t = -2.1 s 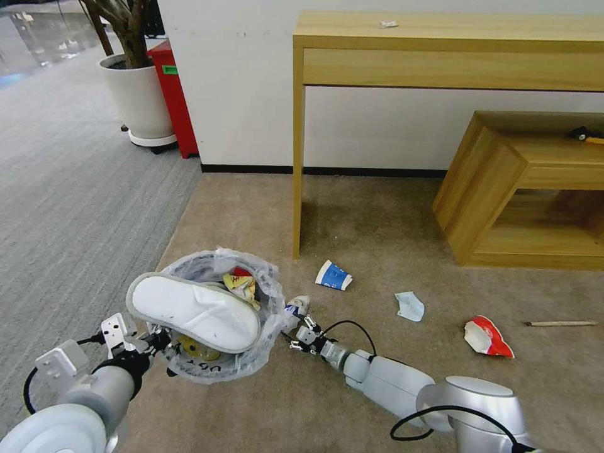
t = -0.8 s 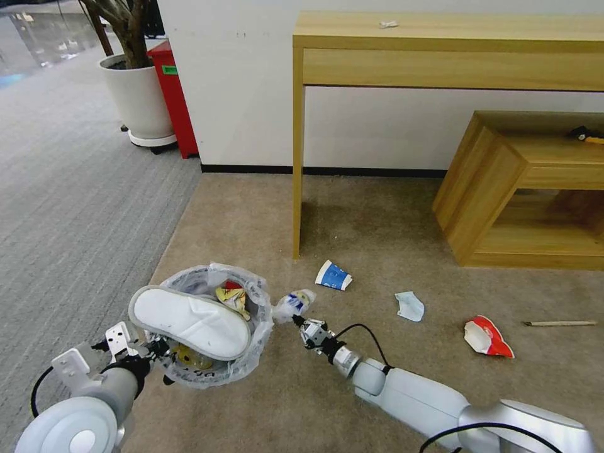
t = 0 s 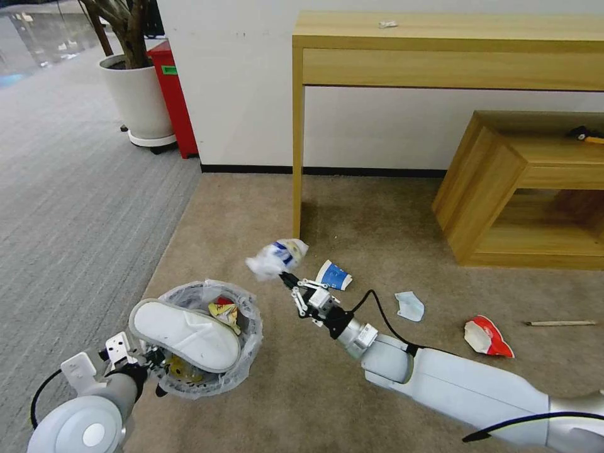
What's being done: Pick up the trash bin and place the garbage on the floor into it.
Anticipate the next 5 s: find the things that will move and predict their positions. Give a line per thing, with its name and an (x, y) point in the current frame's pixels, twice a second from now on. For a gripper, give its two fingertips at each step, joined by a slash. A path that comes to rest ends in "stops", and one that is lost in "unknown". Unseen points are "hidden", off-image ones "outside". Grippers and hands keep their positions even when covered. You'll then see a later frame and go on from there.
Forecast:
trash bin with plastic liner: (202, 339) (195, 334) (191, 328) (198, 323) (205, 320) (210, 321) (210, 328) (205, 328) (203, 329) (204, 325) (209, 319)
crumpled white and blue plastic wrapper: (277, 259) (235, 258) (200, 277) (203, 312) (212, 320) (217, 314) (218, 317) (225, 321) (226, 320) (228, 317) (232, 312)
white slipper: (185, 335) (179, 330) (177, 325) (178, 319) (186, 313) (193, 312) (191, 321) (191, 323) (192, 325) (193, 320) (197, 314)
robot's left gripper: (163, 344)/(163, 344) (157, 340)/(157, 340) (157, 335)/(157, 335) (159, 332)/(159, 332) (168, 325)/(169, 325) (177, 329)/(177, 329) (175, 337)/(175, 337) (169, 339)/(169, 338) (168, 339)/(168, 339) (166, 332)/(166, 332) (174, 325)/(174, 325)
robot's right gripper: (279, 272)/(278, 272) (234, 270)/(234, 270) (207, 291)/(207, 291) (206, 325)/(206, 325) (217, 336)/(217, 336) (215, 321)/(210, 326) (219, 313)/(194, 339) (231, 306)/(196, 346) (242, 279)/(206, 316) (298, 258)/(271, 290) (391, 266)/(362, 291)

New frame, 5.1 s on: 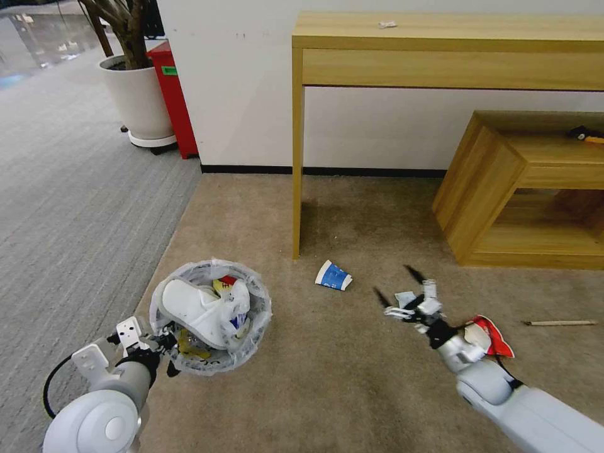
blue paper cup: (333, 276) (333, 276) (333, 276) (333, 276) (333, 276) (332, 276) (305, 277) (299, 277) (314, 277) (329, 277) (335, 283)
light blue face mask: (410, 306) (410, 306) (410, 306) (410, 306) (410, 306) (409, 307) (379, 308) (373, 308) (389, 308) (406, 308) (414, 315)
robot's right gripper: (399, 267)/(369, 290) (468, 266)/(428, 282) (495, 255)/(446, 269) (505, 250)/(453, 266) (506, 246)/(454, 262) (501, 252)/(455, 265) (496, 259)/(451, 272) (501, 258)/(449, 271) (497, 260)/(445, 272) (495, 263)/(445, 275) (495, 265)/(441, 277)

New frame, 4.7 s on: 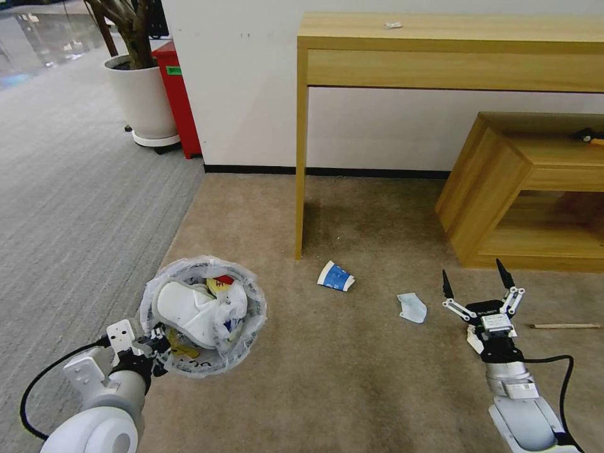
trash bin with plastic liner: (203, 316) (203, 316) (203, 315) (205, 318) (210, 323) (211, 328) (211, 332) (216, 333) stops
crumpled white and blue plastic wrapper: (229, 312) (229, 312) (229, 311) (231, 314) (235, 320) (235, 325) (235, 328) (240, 329) stops
white slipper: (191, 313) (190, 313) (190, 312) (193, 315) (198, 320) (200, 326) (201, 330) (205, 330) stops
blue paper cup: (335, 277) (335, 287) (335, 298) (335, 301) stops
light blue face mask: (412, 308) (415, 320) (418, 333) (418, 336) stops
robot's left gripper: (163, 321)/(163, 321) (163, 321)/(163, 321) (163, 321)/(163, 321) (165, 322)/(165, 322) (172, 328)/(172, 328) (172, 337)/(172, 337) (174, 336)/(174, 336) (178, 339)/(178, 339) stops
robot's right gripper: (498, 263)/(444, 274) (492, 267)/(440, 278) (487, 272)/(437, 283) (492, 277)/(441, 283) (462, 288)/(423, 295) (411, 305)/(379, 312) (416, 307)/(385, 318) (408, 309)/(380, 317) (409, 309)/(380, 318) (417, 293)/(386, 307) (414, 292)/(384, 305)

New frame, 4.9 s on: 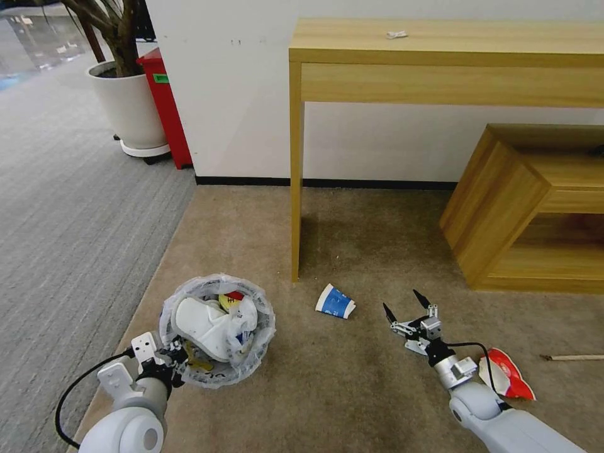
trash bin with plastic liner: (217, 331) (215, 333) (214, 334) (212, 339) (212, 342) stops
white slipper: (207, 328) (205, 330) (204, 332) (203, 336) (203, 340) (201, 339) (200, 338) (199, 337) (196, 337) stops
blue paper cup: (335, 302) (336, 308) (337, 314) (337, 316) (337, 316) (337, 316) (337, 316) (337, 316) (336, 316) (331, 313) (320, 308)
light blue face mask: (418, 338) (421, 345) (424, 352) stops
robot's left gripper: (180, 336)/(180, 336) (180, 335)/(181, 335) (179, 339)/(179, 339) (175, 344)/(175, 344) (175, 347)/(175, 347) (173, 348)/(173, 348) (172, 346)/(172, 346) (172, 346)/(172, 346) (168, 344)/(168, 344) (167, 346)/(167, 346) (165, 349)/(165, 349)
robot's right gripper: (415, 292)/(385, 305) (410, 295)/(381, 309) (409, 313)/(379, 317) (394, 323)/(366, 324) (387, 330)/(361, 326) (370, 335)/(344, 330) (359, 323)/(336, 319) (360, 331)/(337, 326) (354, 334)/(333, 329) (347, 324)/(326, 318) (337, 317)/(323, 313)

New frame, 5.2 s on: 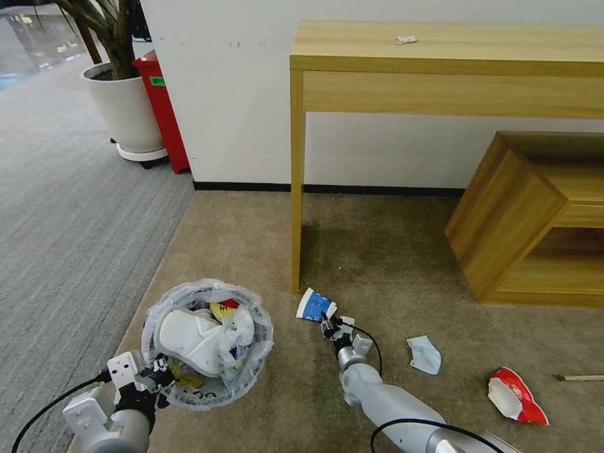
trash bin with plastic liner: (208, 344) (207, 343) (208, 343) (211, 344) (215, 342) (220, 337) (223, 331) (232, 331) (236, 334) stops
crumpled white and blue plastic wrapper: (236, 340) (235, 338) (236, 338) (237, 339) (239, 337) (243, 331) (247, 327) (255, 328) (258, 333) (256, 337) (256, 338)
white slipper: (192, 341) (192, 339) (194, 339) (198, 340) (202, 339) (207, 334) (209, 329) (214, 327) (217, 330) (217, 333) (216, 336)
blue paper cup: (315, 306) (311, 305) (316, 301) (327, 295) (321, 285) (290, 269) (267, 292) (255, 310) (252, 318) (253, 321) (253, 323)
robot's left gripper: (165, 349)/(165, 349) (165, 348)/(165, 348) (166, 349)/(166, 349) (169, 354)/(169, 354) (185, 349)/(186, 349) (186, 346)/(186, 346) (186, 339)/(187, 339) (197, 335)/(197, 335) (201, 339)/(201, 339) (201, 342)/(202, 342) (201, 345)/(201, 345)
robot's right gripper: (332, 315)/(323, 313) (326, 314)/(326, 314) (323, 310)/(323, 310) (354, 315)/(354, 315) (347, 300)/(347, 300) (320, 272)/(320, 272) (294, 307)/(293, 307) (282, 322)/(282, 322) (278, 332)/(278, 333) (280, 328)/(274, 334) (290, 317)/(267, 341)

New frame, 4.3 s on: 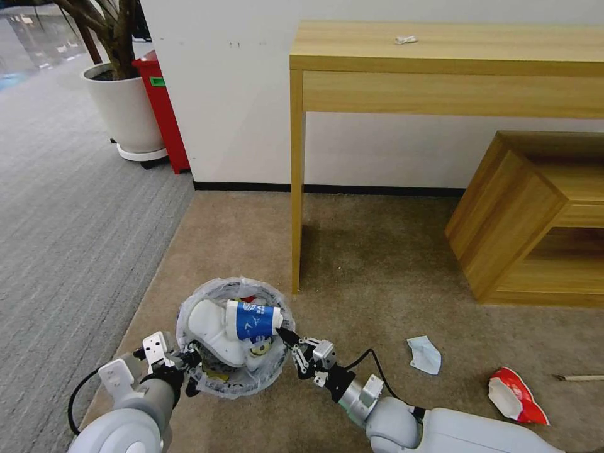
trash bin with plastic liner: (235, 337) (234, 338) (234, 339) (234, 339) (236, 335) (237, 330) (240, 327) (241, 323) stops
crumpled white and blue plastic wrapper: (257, 336) (256, 337) (255, 339) (255, 339) (258, 335) (260, 330) (263, 326) (264, 323) stops
white slipper: (218, 332) (216, 335) (215, 338) (214, 339) (217, 335) (218, 330) (221, 327) (220, 323) (218, 320) stops
blue paper cup: (253, 320) (253, 322) (253, 325) (253, 326) (256, 322) (257, 318) (260, 315) (261, 311) stops
light blue face mask: (425, 355) (425, 355) (425, 355) (425, 355) (425, 355) (425, 355) (425, 355) (425, 355) (425, 355) (425, 355) (415, 345)
robot's left gripper: (200, 340)/(200, 340) (203, 343)/(203, 343) (202, 348)/(202, 348) (197, 346)/(197, 346) (198, 340)/(198, 340) (202, 337)/(203, 337) (206, 334)/(206, 334) (206, 327)/(207, 327) (203, 326)/(203, 326) stops
robot's right gripper: (279, 332)/(279, 332) (285, 322)/(269, 339) (296, 300)/(264, 330) (342, 266)/(308, 282) (418, 290)/(383, 302) (447, 329)/(411, 343) (468, 361)/(432, 373) (462, 353)/(427, 364) (455, 350)/(423, 361) (447, 353)/(428, 360) (432, 357)/(432, 357)

